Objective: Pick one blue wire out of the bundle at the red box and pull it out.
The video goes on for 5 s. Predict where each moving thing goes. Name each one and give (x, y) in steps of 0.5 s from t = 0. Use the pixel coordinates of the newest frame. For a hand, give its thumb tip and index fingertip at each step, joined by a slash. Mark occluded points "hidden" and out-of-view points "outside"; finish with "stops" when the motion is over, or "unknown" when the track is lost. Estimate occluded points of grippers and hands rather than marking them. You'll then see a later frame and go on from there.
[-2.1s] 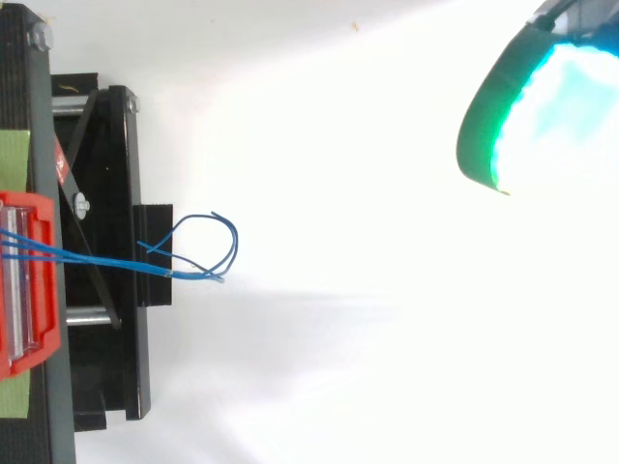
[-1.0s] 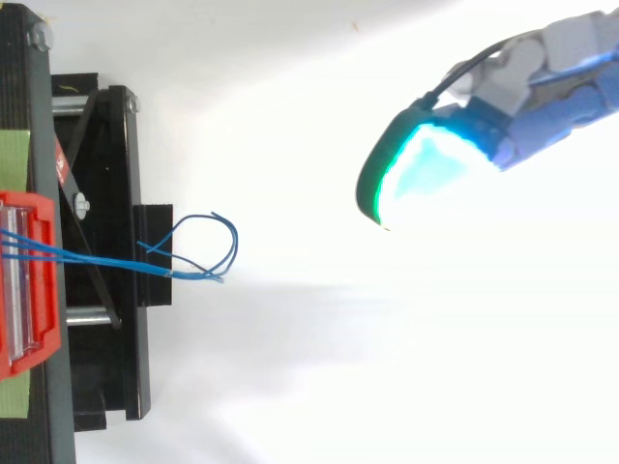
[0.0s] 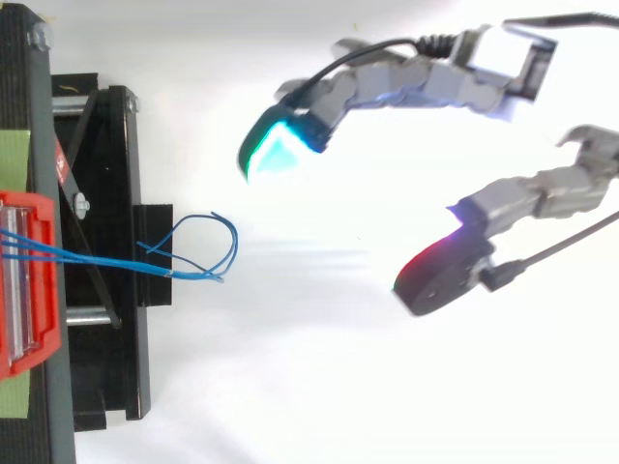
blue wire: (135, 262) (135, 262) (135, 262) (135, 262) (137, 263) (143, 268) (142, 271) (141, 275) (141, 276) (143, 274) (145, 280)
blue wire: (133, 264) (133, 264) (133, 264) (133, 264) (135, 265) (141, 271) (141, 275) (140, 278) (140, 280) (142, 278) (144, 284)
blue wire: (128, 266) (128, 266) (128, 266) (128, 266) (129, 267) (135, 272) (135, 276) (135, 280) (135, 282) (137, 280) (139, 286)
robot hand: (381, 276)/(269, 191) (274, 304)/(178, 235) (214, 321)/(138, 261) (209, 328)/(150, 274) (202, 326)/(149, 279) (183, 325)/(145, 288) (179, 314)/(147, 293) (175, 304)/(149, 298) (183, 323)/(158, 301) (180, 310)/(163, 299) (182, 316)/(167, 309)

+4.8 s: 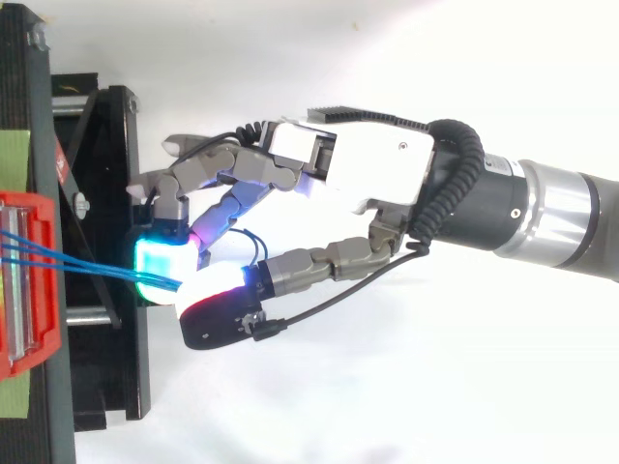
blue wire: (143, 273) (147, 291) (165, 292) (170, 275) (169, 264) (169, 264) (168, 263) (169, 264) (170, 262) (169, 255) (168, 249)
blue wire: (142, 276) (146, 295) (163, 296) (168, 280) (168, 271) (167, 271) (166, 270) (168, 271) (168, 269) (167, 263) (166, 256)
blue wire: (137, 278) (141, 298) (158, 297) (163, 280) (163, 272) (162, 272) (162, 271) (163, 272) (163, 270) (162, 265) (162, 259)
robot hand: (179, 306)/(164, 298) (188, 331)/(170, 325) (224, 332)/(211, 325) (231, 317)/(226, 308) (232, 307)/(227, 297) (231, 305)/(226, 296) (228, 300)/(224, 295) (229, 299)/(223, 295) (231, 300)/(222, 293) (231, 299)/(221, 287) (230, 298)/(220, 282)

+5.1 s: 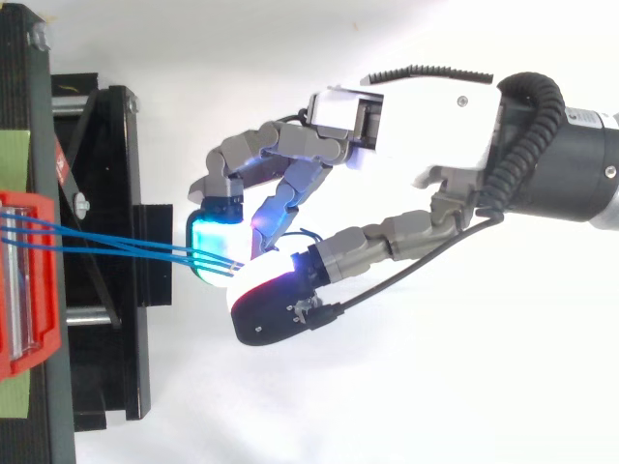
robot hand: (230, 298)/(220, 281) (230, 292)/(220, 279) (229, 286)/(220, 277) (231, 285)/(219, 275) (237, 297)/(218, 274) (234, 303)/(218, 274) (230, 293)/(220, 276) (233, 292)/(221, 276) (234, 299)/(222, 276) (230, 293)/(222, 276) (227, 276)/(222, 276)

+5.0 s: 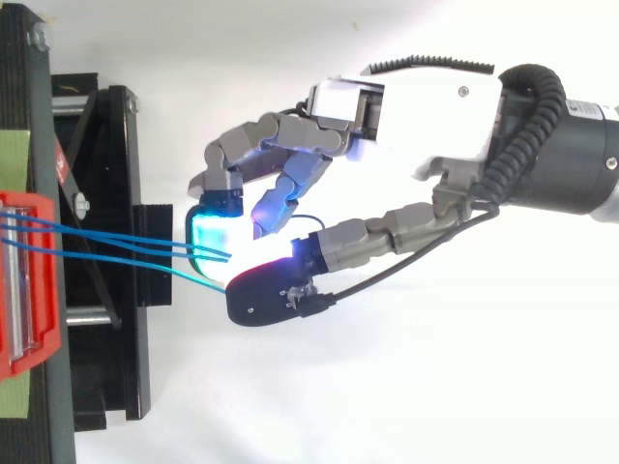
blue wire: (167, 243) (167, 243) (165, 237) (165, 235) (165, 233) (165, 232) stops
blue wire: (164, 253) (164, 253) (163, 247) (163, 245) (163, 243) stops
robot hand: (227, 276)/(222, 276) (230, 281)/(222, 276) (228, 274)/(221, 268) (228, 271)/(221, 264) (227, 269)/(221, 261) (227, 265)/(221, 259) (226, 261)/(221, 258) (225, 256)/(221, 258) (226, 255)/(219, 254) (227, 254)/(218, 251) (225, 251)/(218, 248)

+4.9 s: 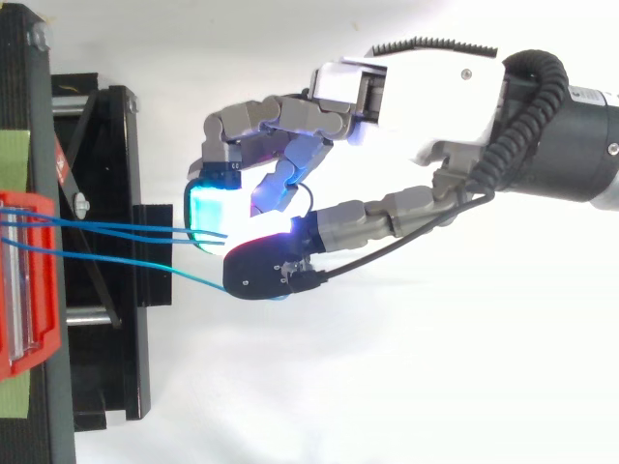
blue wire: (161, 241) (161, 240) (161, 240) (162, 244) (162, 247) (162, 250) (162, 250) (162, 245) (161, 242) (160, 242) (141, 254)
blue wire: (156, 266) (156, 266) (156, 266) (156, 266) (156, 267) (156, 267) (156, 267) (155, 266) (154, 266) (152, 267) (138, 267)
robot hand: (225, 251)/(218, 248) (223, 248)/(217, 248) (222, 248)/(217, 249) (224, 256)/(219, 252) (226, 263)/(221, 256) (227, 265)/(221, 259) (226, 263)/(220, 260) (225, 257)/(217, 255) (222, 251)/(214, 252) (220, 248)/(212, 250) (214, 223)/(200, 246)

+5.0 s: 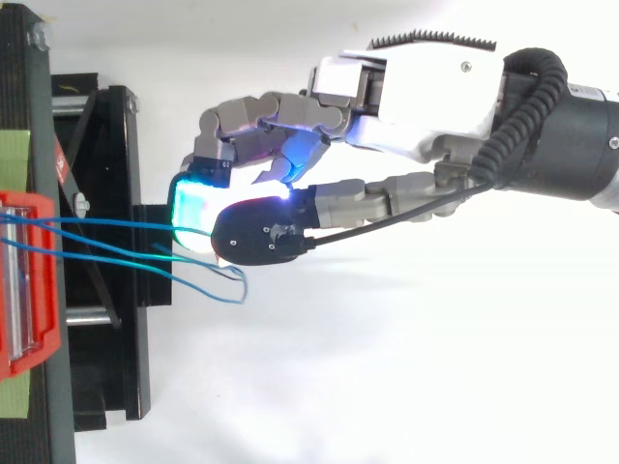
blue wire: (161, 226) (161, 225) (164, 231) (165, 236) (164, 239) (163, 236) (168, 236) (162, 242) (164, 241) (167, 239) (171, 236)
blue wire: (141, 254) (137, 253) (132, 253) stops
robot hand: (214, 223)/(200, 246) (216, 236)/(204, 246) (223, 255)/(208, 253) (225, 260)/(209, 257) (224, 258)/(209, 258) (217, 245)/(210, 259) (236, 289)/(219, 261) (241, 293)/(230, 265) (240, 292)/(230, 265) (234, 283)/(229, 265) (227, 271)/(229, 265)

